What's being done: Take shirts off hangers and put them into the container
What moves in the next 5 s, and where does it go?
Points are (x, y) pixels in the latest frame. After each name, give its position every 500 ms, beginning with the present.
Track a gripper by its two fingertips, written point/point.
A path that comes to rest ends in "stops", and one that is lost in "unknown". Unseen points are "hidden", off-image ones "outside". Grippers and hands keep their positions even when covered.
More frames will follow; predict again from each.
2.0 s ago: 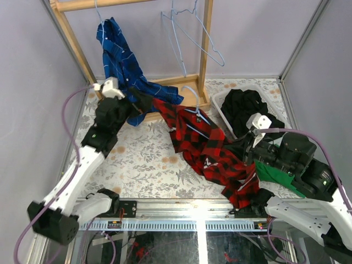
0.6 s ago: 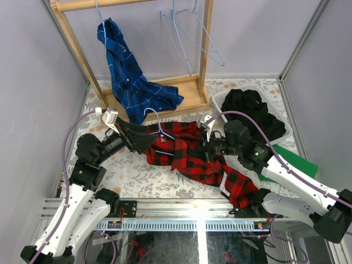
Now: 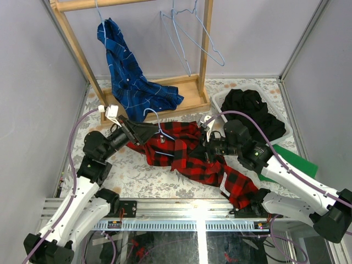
red and black plaid shirt: (194, 157) (192, 158) (189, 159) (187, 161) stops
light blue wire hanger: (162, 139) (158, 140) (153, 142) (148, 144) (148, 143) (148, 143) (148, 143) (148, 143) (148, 143) (150, 142) (151, 142)
robot's left gripper: (154, 124)/(159, 126) (160, 126)/(164, 128) (162, 126)/(163, 126) (146, 126)/(146, 126) (144, 127)/(144, 127) (141, 128)/(141, 128) (138, 128)/(138, 128) stops
robot's right gripper: (188, 154)/(188, 154) (188, 155)/(188, 155) (189, 156)/(189, 156) (188, 153)/(197, 143) (192, 145)/(202, 137) (199, 140)/(199, 140) (207, 135)/(207, 135) (200, 137)/(213, 131) (174, 155)/(185, 143) (180, 134)/(183, 132) (174, 140)/(182, 135)

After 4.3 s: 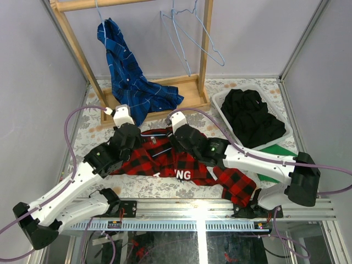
light blue wire hanger: (150, 142) (151, 142) (152, 142) (155, 142) (160, 144) (160, 143) (162, 145) (164, 147) (164, 148) (165, 145) (166, 141)
robot's left gripper: (138, 129)/(138, 129) (137, 129)/(137, 129) (137, 129)/(137, 129) (141, 131)/(141, 131) (144, 133)/(144, 133) (142, 132)/(143, 132) (146, 134)/(146, 134) (151, 136)/(151, 136) (151, 136)/(151, 136) (139, 133)/(155, 137) (136, 135)/(155, 137)
robot's right gripper: (173, 139)/(181, 134) (181, 134)/(186, 131) (173, 145)/(182, 138) (195, 132)/(196, 132) (206, 132)/(210, 131) (201, 138)/(212, 133) (205, 140)/(218, 131) (193, 160)/(199, 147) (193, 157)/(193, 156) (194, 158)/(194, 158) (198, 152)/(198, 152)

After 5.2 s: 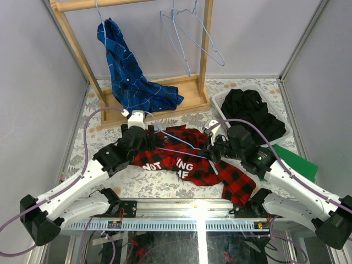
light blue wire hanger: (167, 141) (173, 132) (178, 124) (180, 109) (179, 90) (177, 72) (168, 49) (159, 26) (156, 31) (155, 33) (156, 35)
robot's left gripper: (137, 137)/(153, 137) (140, 139)/(142, 139) (126, 138)/(126, 138) (153, 139)/(153, 139) (137, 134)/(156, 139) (123, 136)/(143, 136) (116, 136)/(137, 134) (105, 140)/(125, 130) stops
robot's right gripper: (198, 152)/(198, 152) (199, 151)/(199, 151) (217, 152)/(217, 152) (222, 139)/(222, 139) (216, 130)/(216, 130) (202, 110)/(202, 110) (183, 81)/(183, 81) (174, 59)/(174, 59) (171, 63)/(171, 63) (170, 67)/(185, 62) (196, 109)/(213, 104)

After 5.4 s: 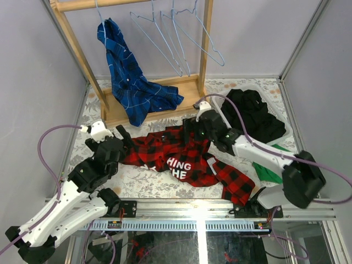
red and black plaid shirt: (188, 160) (188, 160) (188, 160) (184, 162) (180, 165) (181, 166) (188, 162) (197, 159) (202, 165) (201, 167) (209, 160)
robot's left gripper: (108, 142)/(128, 133) (107, 142)/(127, 133) (106, 143)/(125, 134) (106, 143)/(126, 134) (104, 143)/(124, 134) (100, 144)/(120, 134) (99, 145)/(119, 134) (101, 145)/(121, 135) stops
robot's right gripper: (181, 135)/(197, 130) (167, 146)/(180, 143) (177, 136)/(193, 133) (162, 148)/(173, 145) (150, 158)/(163, 149) (161, 155)/(166, 150) (175, 141)/(176, 140) (202, 148)/(205, 147) (199, 156)/(216, 148) (196, 158)/(210, 153) (205, 154)/(208, 153)

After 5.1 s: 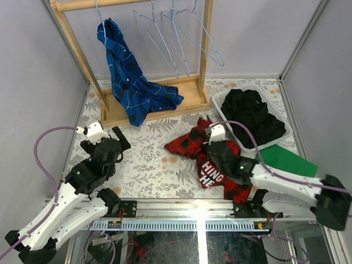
red and black plaid shirt: (212, 158) (230, 135) (246, 127) (247, 132) (247, 131) (247, 131) (249, 129) stops
robot's right gripper: (208, 144)/(210, 143) (240, 124)/(244, 125) (266, 97)/(269, 98) (258, 118)/(261, 118) (256, 105)/(272, 109) (252, 118)/(261, 121) (241, 129)/(254, 133) (233, 127)/(249, 130) (222, 162)/(237, 164) (226, 164)/(241, 169) (230, 173)/(243, 179)

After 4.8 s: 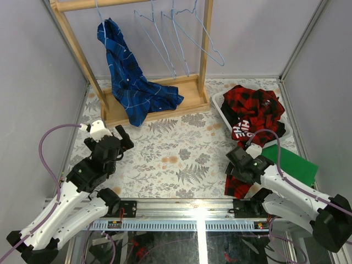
red and black plaid shirt: (249, 129) (248, 127) (249, 119) (253, 112) stops
robot's right gripper: (230, 172)/(245, 178) (232, 174)/(234, 175) (227, 143)/(227, 143) (247, 107)/(247, 107) (240, 125)/(244, 125) (239, 111)/(252, 113) (232, 125)/(241, 126) (237, 124)/(237, 124) (237, 121)/(238, 121) (234, 112)/(245, 114) (243, 104)/(254, 107)

